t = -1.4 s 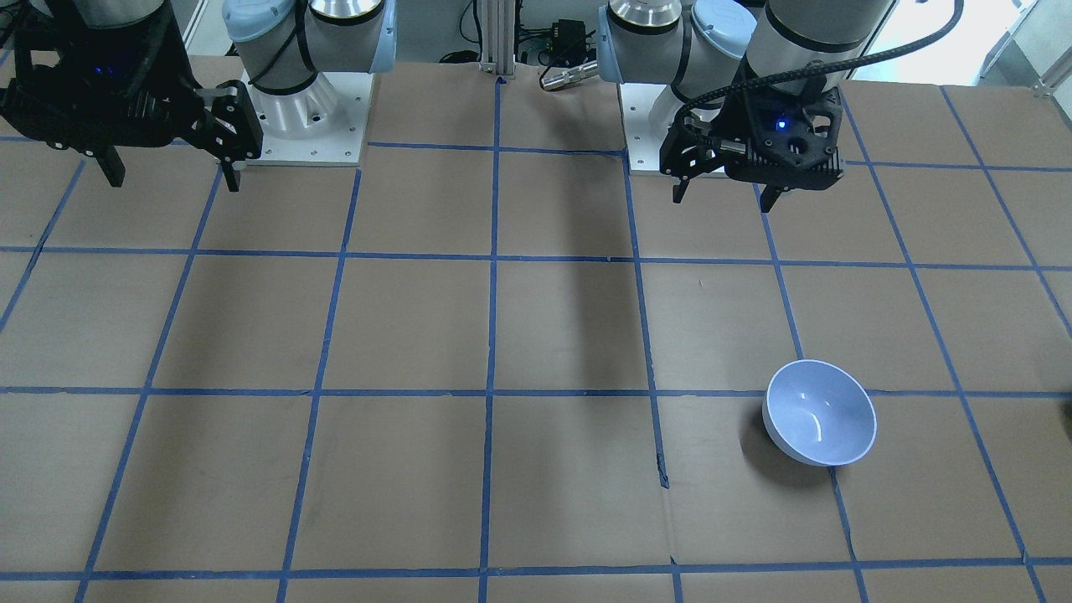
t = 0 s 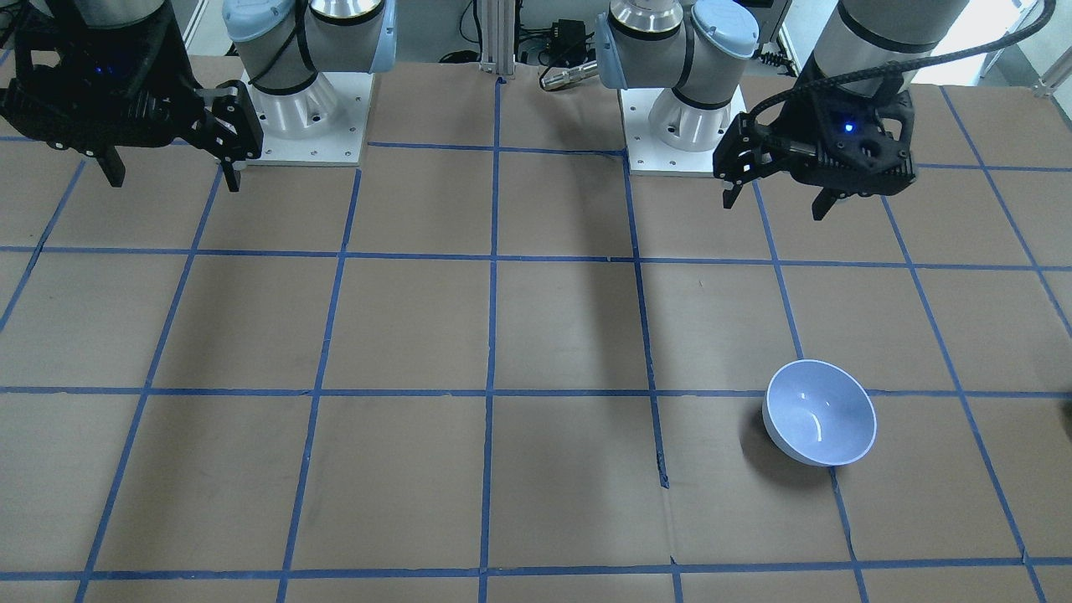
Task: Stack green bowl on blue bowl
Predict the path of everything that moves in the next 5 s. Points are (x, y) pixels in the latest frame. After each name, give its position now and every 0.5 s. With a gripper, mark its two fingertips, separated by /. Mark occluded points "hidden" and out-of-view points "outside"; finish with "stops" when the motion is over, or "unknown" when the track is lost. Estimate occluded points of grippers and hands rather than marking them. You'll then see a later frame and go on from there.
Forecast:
robot's left gripper: (810, 215)/(728, 204) (883, 225)/(799, 204) (967, 238)/(886, 206) (1040, 258)/(964, 218) outside/(1028, 230) outside/(1065, 248) outside outside outside outside outside

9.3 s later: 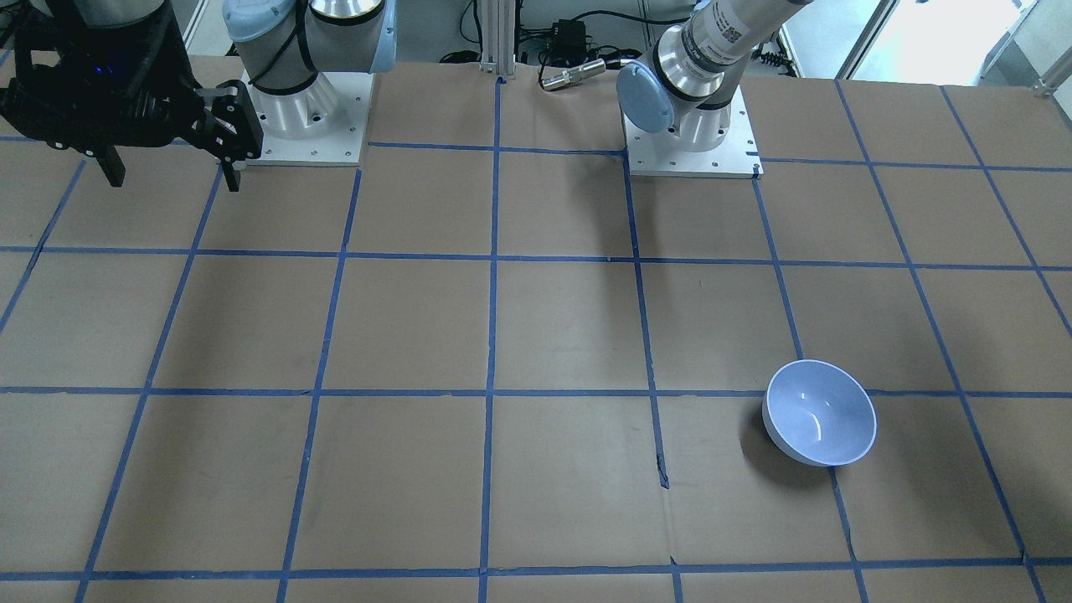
green bowl: hidden hidden hidden (884, 411) (859, 404) (839, 404) (826, 410) stops
robot's left gripper: outside (967, 404)/(961, 398) (862, 392)/(856, 387) (830, 371)/(824, 367) (804, 369)/(797, 365) (806, 377)/(782, 362) (829, 375)/(769, 338) (812, 341)/(741, 316) (775, 278)/(700, 267) (771, 219)/(695, 212) (751, 200)/(673, 192)

